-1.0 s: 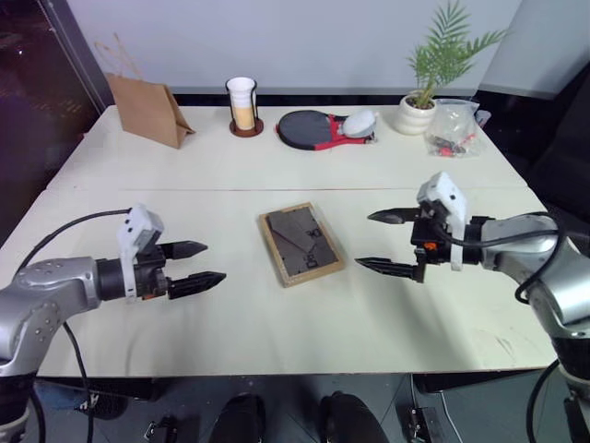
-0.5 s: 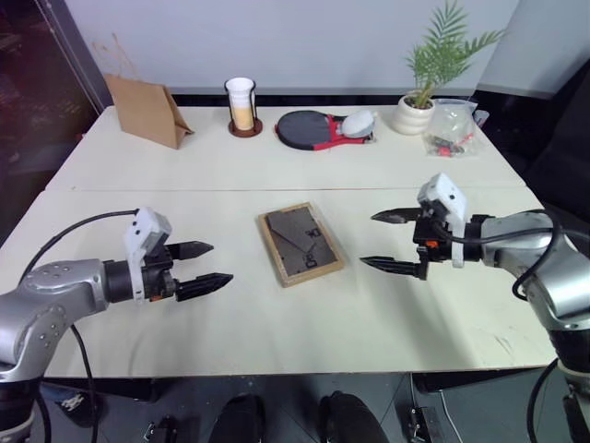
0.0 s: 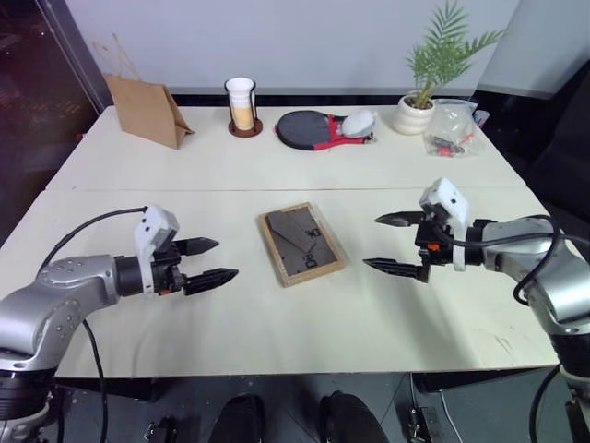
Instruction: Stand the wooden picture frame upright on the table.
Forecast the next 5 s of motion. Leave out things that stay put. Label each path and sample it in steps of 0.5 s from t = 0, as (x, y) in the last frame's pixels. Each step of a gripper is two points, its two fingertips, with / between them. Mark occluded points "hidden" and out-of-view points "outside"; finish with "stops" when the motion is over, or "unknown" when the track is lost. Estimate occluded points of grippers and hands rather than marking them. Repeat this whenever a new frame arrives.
wooden picture frame: (300, 243) (300, 243) (300, 243) (283, 248) (282, 250) (282, 250) (282, 250) (274, 249) (271, 240) (276, 226) (283, 223)
left gripper: (219, 243)/(239, 271) (224, 243)/(234, 254) (259, 258)/(261, 260) (248, 269)/(249, 273) (248, 281)/(250, 284) (219, 250)/(238, 261) (248, 256)/(256, 254) (254, 259)/(265, 253) (263, 267)/(274, 260) (268, 261)/(279, 254) (273, 261)/(284, 254)
right gripper: (374, 221)/(362, 260) (377, 218)/(369, 233) (346, 236)/(345, 238) (318, 262)/(317, 264) (317, 267)/(316, 269) (341, 247)/(339, 250) (324, 262)/(324, 265) (301, 271)/(299, 275) (304, 265)/(302, 267) (318, 171)/(308, 192) (284, 183)/(270, 212)

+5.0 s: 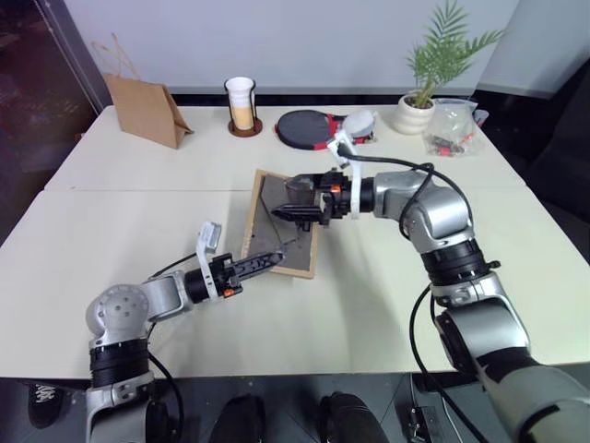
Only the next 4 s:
wooden picture frame: (283, 223) (277, 221) (276, 214) (274, 212) (278, 210) (274, 209) (288, 189) (286, 214) (289, 222)
left gripper: (273, 261)/(284, 254) (270, 259)/(280, 251) (267, 253)/(277, 245) (265, 253)/(275, 244) (270, 250)/(281, 240) (253, 253)/(265, 247) (195, 249)/(215, 270) (206, 241)/(226, 264) (211, 239)/(231, 265)
right gripper: (284, 183)/(270, 212) (280, 182)/(262, 220) (301, 166)/(285, 207) (341, 151)/(331, 186) (298, 195)/(290, 165) (289, 191)/(285, 185) (302, 199)/(297, 217) (302, 231)/(296, 249) (305, 245)/(298, 270)

